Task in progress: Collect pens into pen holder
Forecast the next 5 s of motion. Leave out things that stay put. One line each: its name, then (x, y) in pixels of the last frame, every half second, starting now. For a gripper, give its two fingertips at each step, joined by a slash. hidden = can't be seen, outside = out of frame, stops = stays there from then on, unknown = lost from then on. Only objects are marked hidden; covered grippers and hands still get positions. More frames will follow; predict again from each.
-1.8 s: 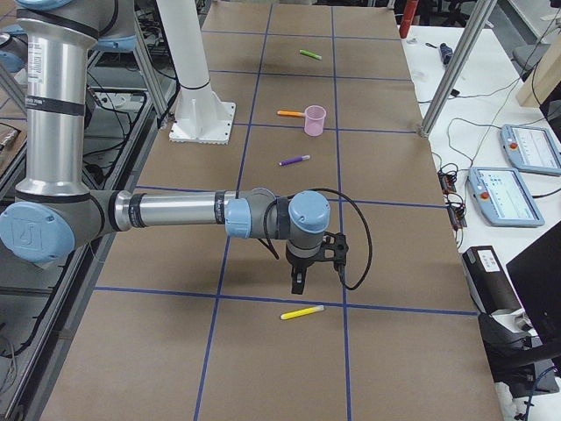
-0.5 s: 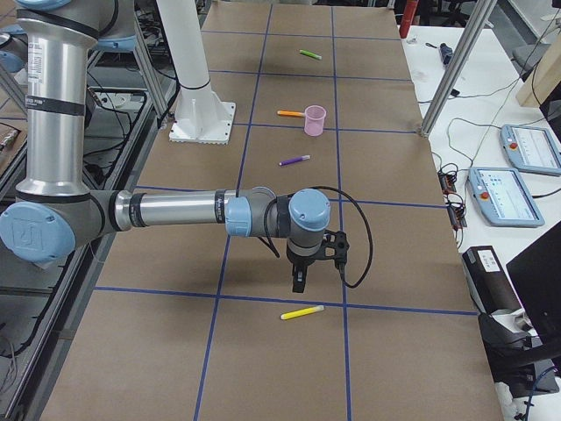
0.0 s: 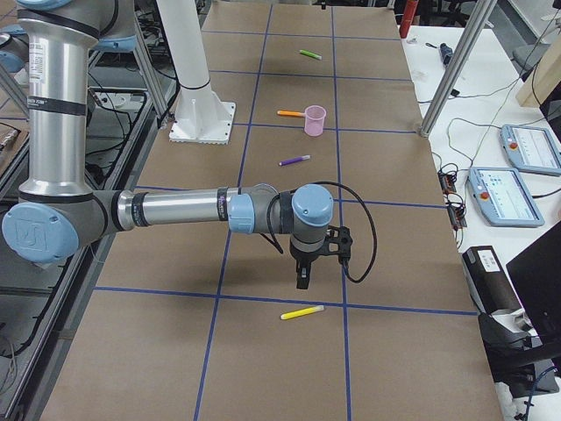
robot's left gripper: (329, 6)/(324, 11) (329, 14)/(323, 21) (325, 28)/(319, 35) (321, 39)/(316, 47) (320, 48)/(314, 55) (318, 53)/(313, 60) (318, 55)/(314, 61) (317, 56)/(314, 61) (316, 57)/(314, 61) (315, 58)/(314, 60) (318, 55)/(317, 56)
robot's right gripper: (302, 253)/(301, 283) (308, 247)/(308, 277) (311, 244)/(312, 274) stops

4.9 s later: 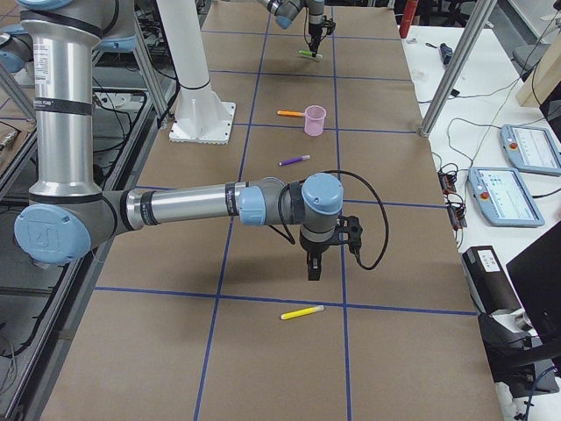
green pen: (310, 54) (324, 46) (338, 37) (348, 32) (352, 36) (353, 41) (352, 46) stops
robot's left gripper: (316, 57)/(315, 58) (329, 43)/(328, 44) (346, 34)/(345, 35) (357, 30)/(357, 31) (362, 34)/(361, 35) (360, 42)/(359, 43) (358, 46)/(357, 47) stops
robot's right gripper: (311, 246)/(312, 275) (315, 242)/(316, 272) (313, 254)/(314, 284) (314, 279)/(320, 308) (311, 290)/(319, 317) (306, 292)/(314, 319) (306, 296)/(314, 321) (306, 300)/(313, 322) (307, 304)/(312, 318) (308, 306)/(311, 317) (308, 310)/(309, 315)

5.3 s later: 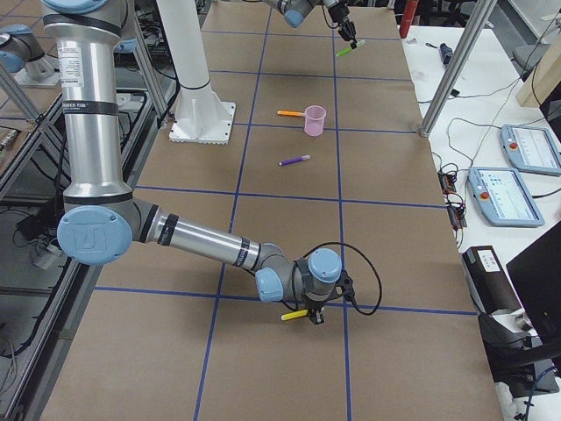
green pen: (351, 48) (347, 55) (341, 67) (333, 83) (327, 97) (326, 106) (320, 114) (315, 121) hidden hidden hidden
yellow pen: (302, 313) (316, 296) (328, 277) (339, 256) (348, 239) (354, 230) (356, 222) (359, 211) (363, 197) (367, 183) (371, 165)
robot's left gripper: (357, 48)/(356, 49) (356, 52)/(355, 53) (346, 62)/(344, 62) (335, 80)/(333, 80) (334, 97)/(332, 98) (334, 103)/(332, 104) (333, 105)/(330, 106) (334, 101)/(325, 103) (338, 97)/(331, 99) (331, 79)/(328, 85) (320, 81)/(318, 90)
robot's right gripper: (308, 309)/(310, 314) (320, 293)/(322, 298) (335, 270)/(337, 275) (346, 248)/(348, 252) (355, 231)/(357, 236) (357, 226)/(360, 231) (359, 220)/(362, 224) (363, 206)/(366, 210) (370, 183)/(373, 188) (376, 168)/(379, 173) (378, 158)/(381, 163)

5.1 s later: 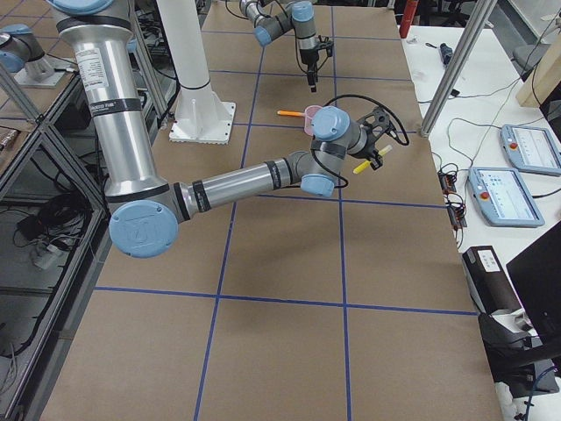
yellow pen: (373, 160) (370, 156) (367, 151) (364, 147) (363, 146) (362, 144) (362, 143) (362, 142) (362, 142) (362, 142) (356, 129)
orange pen: (292, 113) (292, 113) (292, 113) (292, 113) (292, 113) (292, 113) (292, 113) (292, 113) (292, 113) (292, 114) (304, 101)
robot's left gripper: (317, 84)/(315, 93) (307, 95)/(304, 105) (301, 102)/(299, 111) (298, 106)/(295, 115) (296, 108)/(293, 117) (295, 109)/(293, 117) (294, 110)/(292, 118) (293, 112)/(291, 119) (293, 113)/(291, 119) (291, 115)/(291, 118) (300, 104)/(300, 106)
robot's right gripper: (377, 154)/(379, 158) (371, 146)/(373, 150) (368, 143)/(371, 147) (367, 143)/(370, 147) (367, 143)/(370, 147) (366, 141)/(369, 145) (365, 137)/(368, 141) (365, 137)/(368, 141) (365, 137)/(368, 141) (365, 137)/(368, 141) (367, 128)/(369, 132)

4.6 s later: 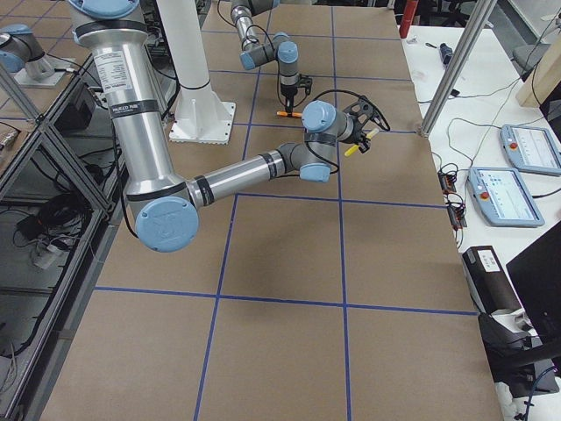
yellow pen: (362, 142) (355, 126) (348, 110) (338, 98) (325, 96) (325, 96) (322, 100) (320, 103) hidden hidden hidden
orange pen: (292, 114) (307, 97) (322, 81) (335, 67) (341, 62) (341, 62) (341, 63) (342, 63) (346, 59) (351, 54) (345, 58)
robot's left gripper: (291, 115)/(291, 117) (305, 100)/(305, 102) (321, 83)/(321, 85) (339, 66)/(339, 68) (341, 63)/(342, 65) (341, 64)/(342, 66) (341, 66)/(342, 67) (341, 66)/(342, 68) (345, 63)/(346, 65) (353, 56)/(353, 57) (345, 66)/(345, 67)
robot's right gripper: (365, 137)/(368, 141) (366, 125)/(369, 129) (358, 106)/(360, 110) (337, 91)/(339, 94) (327, 91)/(329, 94) (327, 93)/(329, 96) (324, 98)/(325, 101) (322, 97)/(326, 104) (320, 92)/(327, 104) (324, 93)/(331, 111) (335, 109)/(338, 129)

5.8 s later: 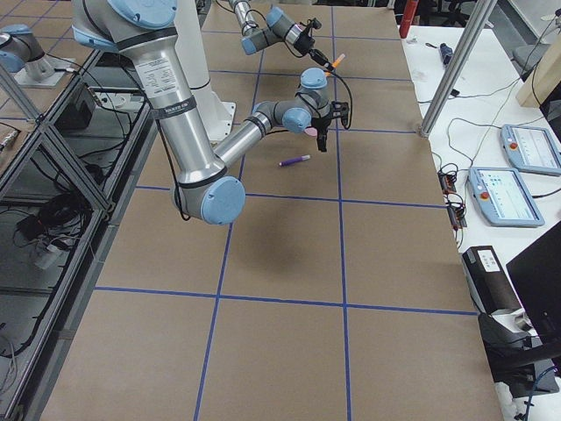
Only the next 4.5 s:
orange pen: (333, 66) (330, 73) (326, 80) stops
robot's left gripper: (333, 70)/(333, 71) (323, 78)/(322, 78) (325, 87)/(324, 88) stops
robot's right gripper: (325, 134)/(324, 152) (320, 140)/(319, 158) (315, 147)/(315, 163) (304, 150)/(308, 166) (298, 153)/(301, 166) (297, 155)/(300, 166) (297, 157)/(300, 166) (297, 159)/(299, 165) (298, 160)/(298, 163) (301, 155)/(302, 158)

